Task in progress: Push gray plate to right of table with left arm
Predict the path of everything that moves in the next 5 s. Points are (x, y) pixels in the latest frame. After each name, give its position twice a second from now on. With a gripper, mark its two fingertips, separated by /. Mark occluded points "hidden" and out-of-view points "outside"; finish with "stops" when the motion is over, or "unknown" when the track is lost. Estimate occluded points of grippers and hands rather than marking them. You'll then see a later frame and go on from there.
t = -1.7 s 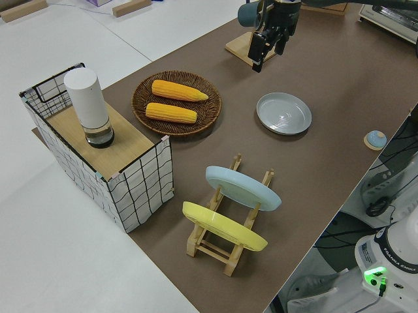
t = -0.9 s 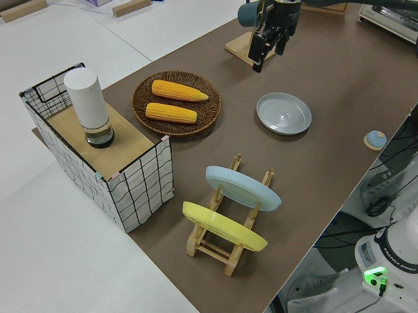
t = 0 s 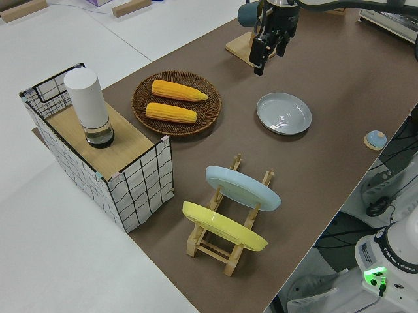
black robot gripper: (259, 74)/(280, 55) (257, 84)/(277, 65) (254, 94)/(274, 75) (256, 104)/(274, 85) (258, 114)/(275, 95) (260, 123)/(276, 104) (265, 130)/(280, 111) (268, 136)/(283, 117) (268, 139)/(283, 120) (272, 136)/(284, 122) (277, 131)/(284, 122)

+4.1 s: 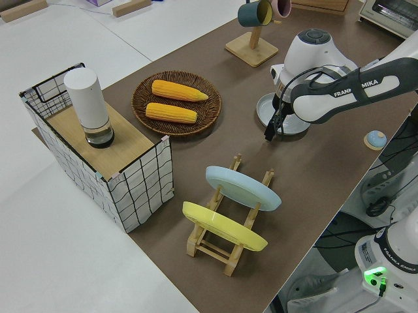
gray plate: (284, 113) (286, 111) (288, 109) (294, 104) (308, 94) (317, 85) (323, 73) (330, 63) (336, 58) (340, 55) (345, 52)
black robot gripper: (268, 140)/(283, 121) (273, 135)/(284, 122) (278, 130)/(284, 122) (287, 123)/(290, 119) (303, 112)/(306, 108) (313, 102)/(316, 98) (322, 89)/(325, 86) (330, 79)/(333, 76) (336, 75)/(339, 72) (340, 72)/(342, 69) (344, 69)/(346, 66)

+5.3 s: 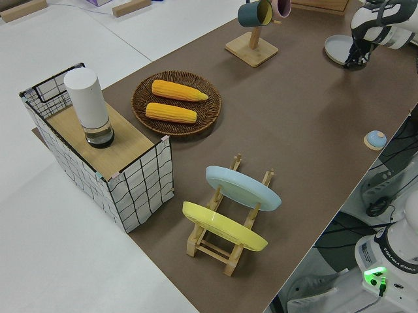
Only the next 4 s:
black robot gripper: (346, 67)/(348, 64) (342, 68)/(350, 60) (339, 69)/(352, 55) (324, 58)/(337, 44) (309, 46)/(321, 33) (294, 36)/(306, 23) (274, 43)/(291, 28) (270, 52)/(290, 36) (268, 61)/(291, 44)

